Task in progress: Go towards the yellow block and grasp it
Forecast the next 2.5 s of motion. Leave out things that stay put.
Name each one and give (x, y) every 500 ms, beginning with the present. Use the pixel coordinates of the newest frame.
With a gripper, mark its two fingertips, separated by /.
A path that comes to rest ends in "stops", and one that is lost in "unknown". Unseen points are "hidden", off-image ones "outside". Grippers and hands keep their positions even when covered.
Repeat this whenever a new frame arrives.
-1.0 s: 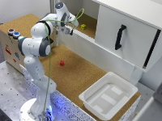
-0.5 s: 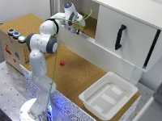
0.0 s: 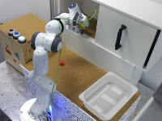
gripper: (85, 26)/(78, 23) (87, 26)/(80, 24) (86, 26)/(82, 24) (84, 24)/(81, 23) (79, 22)/(76, 21) (69, 23)/(66, 22)

